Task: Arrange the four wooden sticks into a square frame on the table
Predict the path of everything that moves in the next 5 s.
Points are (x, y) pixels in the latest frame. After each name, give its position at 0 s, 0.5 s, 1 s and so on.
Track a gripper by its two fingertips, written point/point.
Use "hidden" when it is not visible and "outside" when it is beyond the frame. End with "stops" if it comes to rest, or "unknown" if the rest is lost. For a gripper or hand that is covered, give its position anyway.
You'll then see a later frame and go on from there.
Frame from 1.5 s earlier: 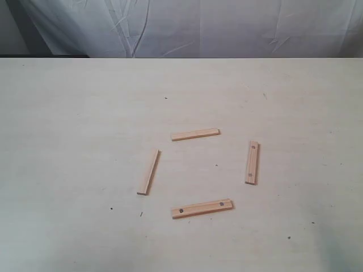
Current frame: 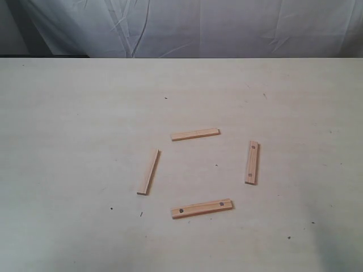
wooden stick with two dots: (252, 163) (252, 163) (252, 163) (252, 163) (252, 163) (252, 163) (252, 163) (252, 161) (245, 155) (227, 145) (222, 143)
robot's left gripper: outside outside outside (39, 105)/(39, 105) (90, 131)/(90, 132) (98, 122)/(98, 122) (99, 115)/(99, 115) (99, 114)/(99, 114) (100, 110)/(100, 110) (100, 103)/(100, 103) (100, 102)/(101, 102)
robot's right gripper: outside outside outside outside (296, 126)/(296, 126) (245, 153)/(269, 157) (241, 158)/(266, 163) (240, 167)/(261, 170) (233, 147)/(244, 147) (220, 150)/(229, 149) (217, 150)/(226, 150)

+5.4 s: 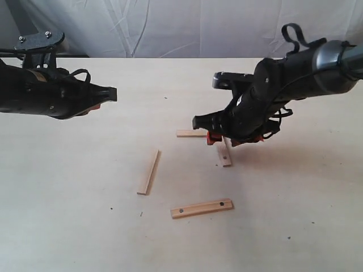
plain wooden stick: (149, 172) (149, 172) (151, 172) (173, 145) (188, 145) (187, 151) stops
robot's left gripper: (100, 103)/(101, 103) (134, 151)/(151, 154) (146, 171)/(163, 175) (170, 145)/(180, 145) (189, 148)/(199, 147) (188, 149)/(197, 147) (187, 150)/(196, 148) (183, 146)/(202, 143) (124, 111)/(134, 111) (71, 69)/(71, 69) (76, 74)/(76, 74)
robot's right gripper: (208, 144)/(232, 144) (276, 110)/(304, 116) (289, 120)/(318, 124) (289, 114)/(318, 118) (285, 118)/(313, 122) (285, 116)/(313, 121) (285, 117)/(313, 122) (285, 117)/(313, 122) (264, 129)/(288, 122) (207, 198)/(209, 169) (203, 226)/(201, 196)

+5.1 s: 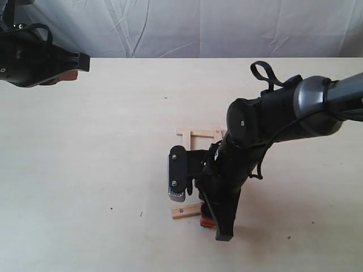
wooden stick with two dots: (202, 209) (197, 149) (205, 162) stops
robot's left gripper: (76, 73)/(76, 73) (76, 70)/(77, 70) (77, 68)/(78, 68) (78, 66)/(78, 66) (74, 69)/(74, 69) outside outside outside outside outside outside
robot's right gripper: (205, 228)/(202, 200) (197, 159)/(196, 147) (207, 168)/(205, 158) (203, 172)/(203, 154) (232, 116)/(234, 114) (339, 93)/(340, 92) outside outside outside outside outside

